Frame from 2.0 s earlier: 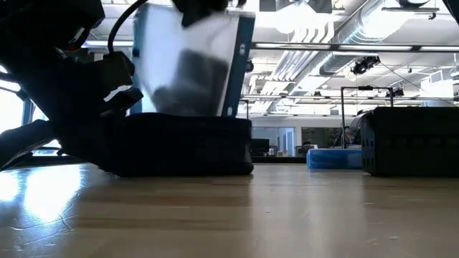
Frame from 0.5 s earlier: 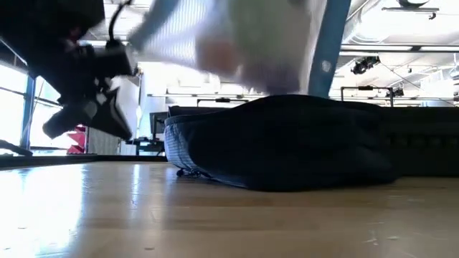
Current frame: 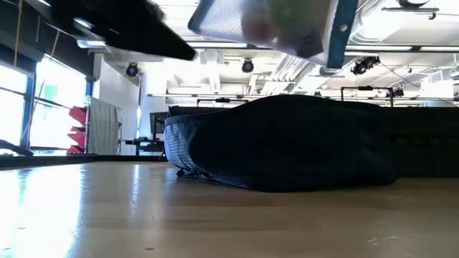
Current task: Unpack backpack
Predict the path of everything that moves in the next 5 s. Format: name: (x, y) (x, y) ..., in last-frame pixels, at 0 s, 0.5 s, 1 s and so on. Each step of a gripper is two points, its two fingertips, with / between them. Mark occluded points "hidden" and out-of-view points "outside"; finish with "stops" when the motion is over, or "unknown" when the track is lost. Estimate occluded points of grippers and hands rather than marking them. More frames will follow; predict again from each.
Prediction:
white mesh pouch with blue zipper: (280, 4) (281, 26) (282, 49) (283, 72) (230, 83) (209, 99) (240, 122) (270, 144) (280, 154) (285, 160) (290, 166)
black backpack: (280, 143) (242, 144) (205, 144) (168, 144) (167, 144) (168, 143) (171, 141) stops
black calculator: (290, 11) (287, 30) (284, 49) (281, 68) (233, 93) (204, 108) hidden hidden hidden hidden hidden
white USB charger: (303, 43) (303, 75) (304, 108) (305, 140) (260, 150) (233, 156) hidden hidden hidden hidden hidden
pink USB charger: (258, 27) (252, 62) (246, 96) (240, 130) (203, 143) (181, 151) hidden hidden hidden hidden hidden
robot's left gripper: (199, 54)/(199, 54) (167, 148)/(167, 148) (133, 112)/(133, 112) (121, 54)/(121, 54) (123, 44)/(123, 44) (124, 42)/(124, 42) (113, 27)/(113, 27) (93, 47)/(93, 47) (131, 92)/(127, 93) (162, 88)/(149, 89) (186, 102)/(178, 101)
robot's right gripper: outside outside outside outside outside (189, 6)/(189, 6) (205, 2)/(205, 2) (322, 155)/(322, 155) (396, 157)/(383, 153) outside/(368, 109) (401, 205)/(310, 155)

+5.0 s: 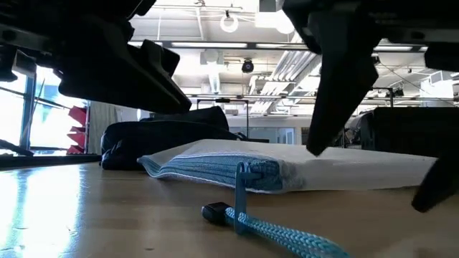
white mesh pouch with blue zipper: (290, 166) (282, 157) (278, 150) (284, 157) (294, 166) (301, 150) (301, 133) (301, 136) (298, 118) stops
robot's left gripper: (186, 102)/(178, 101) (173, 115)/(164, 115) (169, 70)/(160, 66) (92, 149)/(79, 149) (192, 152)/(188, 151) (214, 97)/(214, 91) (233, 57)/(234, 49) (216, 88)/(215, 82) (226, 86)/(225, 78) (219, 72)/(210, 49) (223, 70)/(217, 50)
robot's right gripper: (401, 205)/(310, 155) (289, 163)/(248, 131) (193, 105)/(214, 92) (250, 136)/(257, 115) (229, 181)/(224, 137) (208, 117)/(214, 87) (247, 129)/(254, 100) (258, 135)/(258, 134) (219, 105)/(219, 105) (218, 112)/(219, 110) (222, 120)/(223, 120)

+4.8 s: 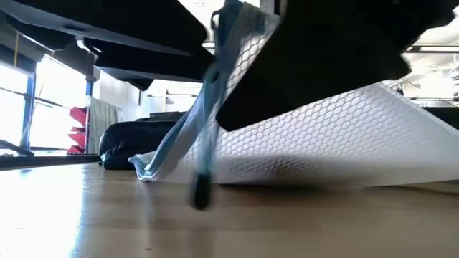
white mesh pouch with blue zipper: (298, 120) (298, 122) (296, 122) (291, 128) (294, 121) (296, 122) (298, 123) (305, 115) (294, 150) (275, 156) (287, 172)
black backpack: (174, 140) (174, 140) (174, 140) (174, 140) (174, 140) (174, 140) (174, 140) (174, 140) (174, 140) (161, 139) (161, 139)
black calculator: (305, 168) (305, 168) (304, 169) (302, 172) (304, 171) (303, 171) (301, 171) (301, 163) (258, 166) (273, 165) (290, 165)
white USB charger: hidden hidden hidden hidden hidden hidden hidden hidden (192, 171) (202, 170) (206, 170)
robot's left gripper: (221, 59)/(210, 32) (224, 80)/(224, 68) (207, 102)/(207, 102) (196, 120)/(196, 120) (204, 102)/(204, 102) (177, 152)/(177, 152) (169, 145)/(169, 145) (115, 187)/(115, 187) (59, 150)/(59, 150) (27, 147)/(27, 148) (104, 59)/(86, 63)
robot's right gripper: (221, 122)/(223, 117) (219, 117)/(219, 117) (232, 114)/(232, 114) (255, 105)/(254, 103) (216, 66)/(221, 63) (255, 70)/(254, 70) (270, 72)/(270, 72) (292, 53)/(292, 53) (395, 109)/(395, 109) (431, 130)/(429, 128) outside

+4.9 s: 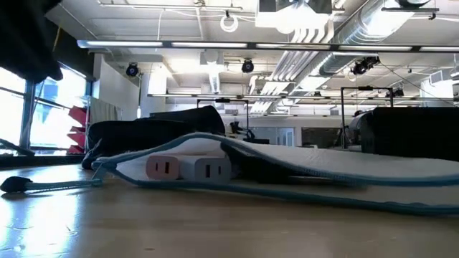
white mesh pouch with blue zipper: (287, 172) (287, 172) (290, 153) (286, 139) (283, 127) (283, 133) (280, 136) (268, 130) (262, 132) (262, 133) (247, 116)
black calculator: (290, 165) (290, 165) (299, 167) (318, 168) (323, 169) (335, 170) (340, 167) (329, 160) (303, 142) (337, 97) (355, 7)
white USB charger: (206, 170) (206, 170) (212, 171) (227, 174) (229, 176) (241, 177) (245, 175) hidden (245, 177) (212, 173) (242, 178)
pink USB charger: (163, 168) (163, 168) (168, 164) (173, 165) (169, 165) (173, 165) (178, 165) (194, 171) (178, 169) (171, 171) (176, 170)
black plastic crate: (416, 141) (416, 141) (416, 141) (416, 141) (416, 141) (416, 141) (416, 141) (427, 141) hidden hidden hidden
robot's left gripper: (64, 71)/(50, 71) (176, 123)/(162, 148) (185, 107)/(184, 109) (181, 72)/(181, 72) (207, 59)/(207, 59) (213, 55)/(213, 55) (212, 56)/(212, 56) (212, 57)/(212, 57) (199, 64)/(199, 64) stops
robot's right gripper: outside outside (295, 72)/(291, 68) (332, 130)/(336, 120) (271, 111)/(276, 102) (238, 142)/(257, 127) (242, 157)/(262, 145) (286, 151)/(286, 150) (308, 120)/(308, 119) outside outside

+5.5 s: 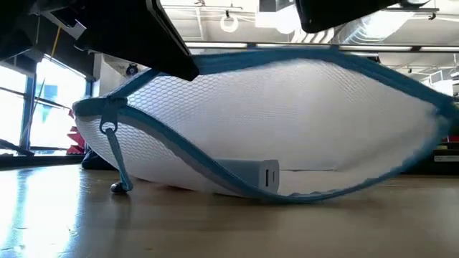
white mesh pouch with blue zipper: (258, 123) (262, 130) (265, 137) (264, 139) (262, 141) (244, 141) (221, 141) (198, 140) stops
white USB charger: (244, 178) (242, 178) (240, 178) (239, 178) (238, 178) (232, 177) (224, 176) (217, 176) hidden hidden hidden
pink USB charger: (176, 170) (176, 170) (176, 170) (176, 170) (176, 170) (167, 171) (156, 172) (146, 173) stops
robot's left gripper: (198, 65)/(198, 65) (198, 67)/(198, 67) (193, 69)/(193, 69) (197, 69)/(197, 69) (195, 72)/(195, 72) (194, 73)/(194, 73) (197, 71)/(197, 71) (191, 78)/(191, 78) stops
robot's right gripper: outside outside (270, 108)/(270, 107) (252, 150)/(254, 147) (259, 130)/(262, 119) (263, 8)/(271, 33) (225, 117)/(248, 125) (211, 197)/(241, 177) (254, 182)/(263, 174) outside outside

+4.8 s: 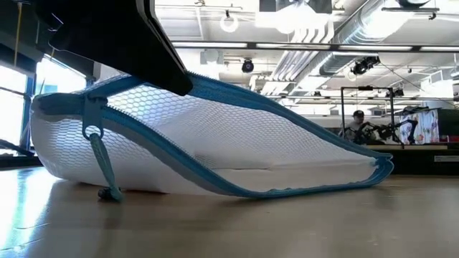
white mesh pouch with blue zipper: (197, 140) (197, 140) (202, 138) (204, 132) (189, 129) (163, 129) (147, 134) (149, 140) stops
pink USB charger: (143, 173) (143, 173) (146, 176) (158, 179) (167, 179) (170, 177) (190, 165) hidden hidden hidden hidden
robot's left gripper: (191, 80)/(191, 80) (192, 81)/(192, 81) (191, 78)/(191, 78) (225, 33)/(225, 33) (224, 46)/(224, 46) (223, 46)/(223, 46) (201, 76)/(201, 76) (194, 83)/(194, 83) stops
robot's right gripper: outside outside outside/(401, 77) (241, 134)/(274, 152) (158, 170)/(205, 167) (136, 189)/(173, 188) (177, 187)/(196, 183) (402, 162)/(380, 166) outside outside outside

